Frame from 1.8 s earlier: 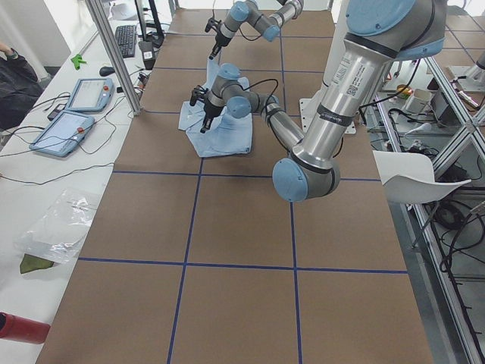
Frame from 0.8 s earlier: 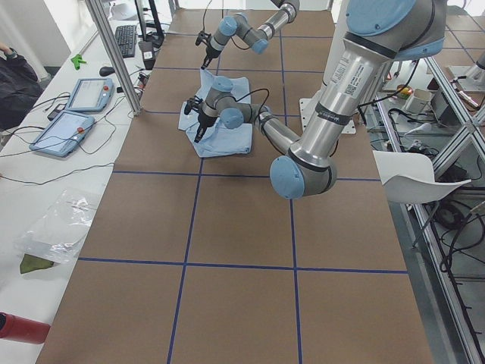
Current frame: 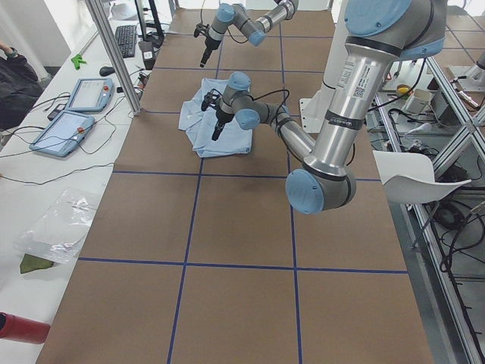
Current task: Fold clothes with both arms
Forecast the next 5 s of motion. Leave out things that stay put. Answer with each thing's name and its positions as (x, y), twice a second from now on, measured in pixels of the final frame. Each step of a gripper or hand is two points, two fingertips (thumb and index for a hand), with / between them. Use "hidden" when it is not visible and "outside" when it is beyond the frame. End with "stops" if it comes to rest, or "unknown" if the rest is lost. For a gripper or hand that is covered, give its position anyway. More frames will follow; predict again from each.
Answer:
light blue shirt: (218, 118) (218, 118) (218, 118) (218, 118) (218, 118) (218, 118) (216, 121) (209, 126) (201, 133) (197, 136) (196, 136)
robot's left gripper: (214, 140)/(220, 126) (240, 141)/(242, 126) (244, 146)/(245, 133) (246, 151)/(247, 139) (247, 151)/(248, 141) (250, 147)/(250, 145) (243, 148)/(243, 148) (212, 163)/(212, 163) (168, 164)/(168, 164) (148, 157)/(149, 154) (147, 167)/(157, 154)
robot's right gripper: (202, 67)/(206, 58) (203, 65)/(207, 56) (203, 64)/(208, 56) (203, 64)/(208, 56) (203, 64)/(208, 56) (204, 64)/(208, 56) (204, 65)/(208, 56) (205, 67)/(209, 58) (207, 70)/(211, 61) (211, 72)/(215, 65) (219, 84)/(225, 77)

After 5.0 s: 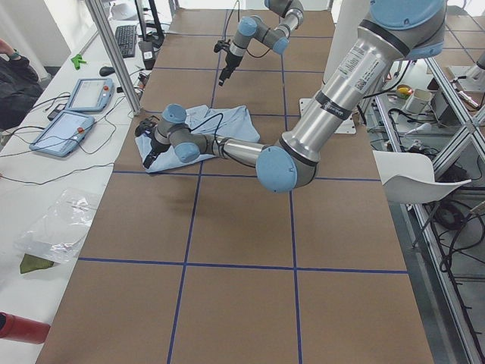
light blue shirt: (196, 136) (196, 136) (196, 136) (196, 136) (197, 136) (206, 131) (216, 127) (226, 124) (232, 122) stops
person's hand: (1, 45)/(0, 39) (1, 45)/(0, 39) (1, 45)/(0, 39) (1, 45)/(0, 39) (1, 46)/(0, 40) (1, 46)/(0, 40) (1, 46)/(0, 41) (1, 47)/(0, 42) (1, 45)/(1, 40) (2, 39)/(4, 33) (4, 33)/(7, 25)
robot's left gripper: (147, 167)/(158, 154) (149, 167)/(160, 154) (149, 167)/(160, 154) (149, 168)/(160, 155) (149, 168)/(160, 155) (149, 167)/(160, 154) (150, 165)/(161, 152) (151, 164)/(162, 151) (151, 164)/(162, 151) (151, 164)/(163, 151) (157, 164)/(168, 151)
robot's right gripper: (220, 85)/(227, 78) (233, 102)/(243, 96) (237, 112)/(247, 106) (240, 115)/(248, 109) (242, 113)/(243, 112) (243, 107)/(243, 107) (258, 94)/(258, 94) (274, 93)/(274, 93) (268, 90)/(271, 87) (251, 85)/(255, 76) (233, 99)/(235, 86)

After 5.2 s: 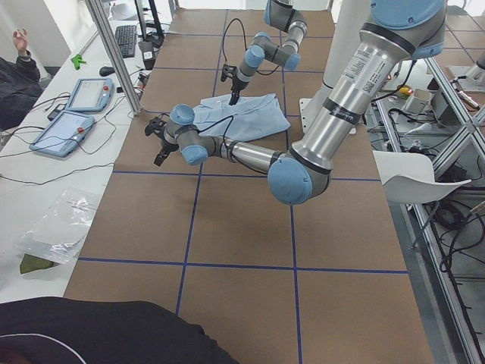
person's hand: (14, 36)/(18, 29) (9, 40)/(11, 34) (4, 44)/(5, 38) (1, 47)/(0, 42) stops
robot's left gripper: (159, 164)/(170, 151) (160, 165)/(172, 151) (160, 165)/(171, 151) (160, 165)/(171, 151) (160, 165)/(171, 151) (161, 165)/(172, 151) (163, 164)/(174, 149) (189, 153)/(196, 136) (234, 142)/(235, 125) (261, 138)/(257, 123) (273, 134)/(269, 119)
robot's right gripper: (230, 105)/(232, 91) (226, 116)/(227, 100) (229, 118)/(229, 103) (230, 117)/(228, 102) (225, 107)/(223, 91) (217, 85)/(214, 70) (215, 73)/(212, 59) (221, 68)/(220, 57) stops

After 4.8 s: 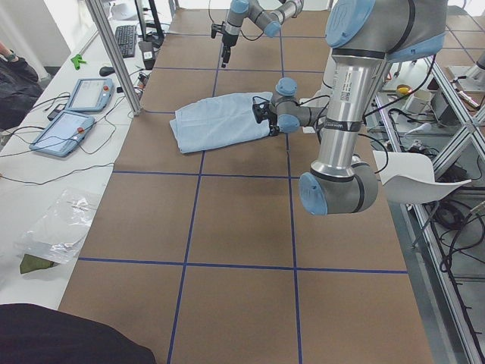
robot's left gripper: (269, 135)/(264, 120) (278, 133)/(274, 120) (284, 132)/(280, 120) (285, 132)/(281, 121) (285, 132)/(282, 122) (284, 128)/(284, 126) (281, 125)/(281, 125) (277, 123)/(277, 123) stops
robot's right gripper: (223, 67)/(223, 58) (223, 67)/(223, 58) (223, 67)/(223, 58) (223, 68)/(223, 58) (223, 68)/(223, 58) (223, 67)/(223, 58) (227, 71)/(229, 63) (243, 84)/(249, 78) (258, 93)/(264, 88) (268, 98)/(274, 93) (275, 102)/(280, 97)

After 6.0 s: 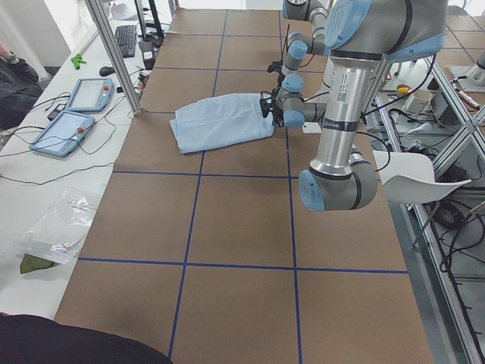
light blue shirt: (224, 121) (224, 121) (224, 121) (224, 121) (224, 121) (224, 121) (224, 121) (224, 121) (228, 120) (238, 116) (244, 116)
robot's left gripper: (273, 124)/(273, 124) (273, 124)/(273, 124) (273, 124)/(273, 124) (273, 124)/(273, 124) (273, 124)/(273, 124) (274, 124)/(274, 124) (274, 124)/(274, 124) (273, 124)/(273, 124) (274, 117)/(274, 117) (284, 92)/(284, 92) (292, 78)/(292, 78)
robot's right gripper: (273, 102)/(278, 98) (270, 101)/(276, 98) (268, 102)/(276, 98) (268, 103)/(276, 100) (269, 103)/(277, 99) (270, 103)/(278, 99) (272, 104)/(278, 101) (274, 103)/(274, 103) (266, 94)/(266, 94) (271, 72)/(271, 72) (279, 61)/(279, 61)

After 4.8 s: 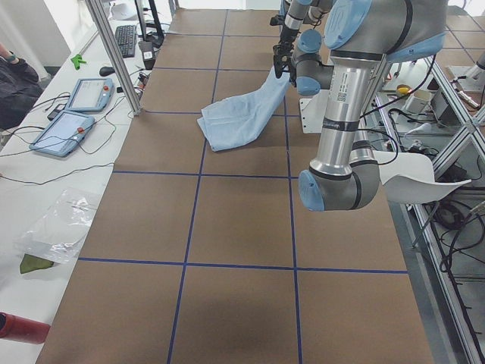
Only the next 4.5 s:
light blue shirt: (242, 115) (245, 118) (246, 121) (244, 123) (241, 124) (239, 124) stops
robot's left gripper: (291, 81)/(291, 81) (282, 86)/(282, 86) (256, 101)/(256, 101) (245, 110)/(245, 110) (233, 128)/(233, 128) (223, 137)/(223, 137) (218, 141)/(217, 137) (219, 136)/(220, 122) (224, 134)/(227, 119) (213, 143)/(220, 128)
robot's right gripper: (277, 64)/(277, 64) (275, 67)/(275, 67) (256, 78)/(257, 78) (236, 90)/(236, 90) (222, 98)/(222, 98) (217, 104)/(217, 104) (213, 104)/(213, 103) (206, 103)/(212, 96) (215, 97)/(221, 89) (216, 72)/(219, 62)

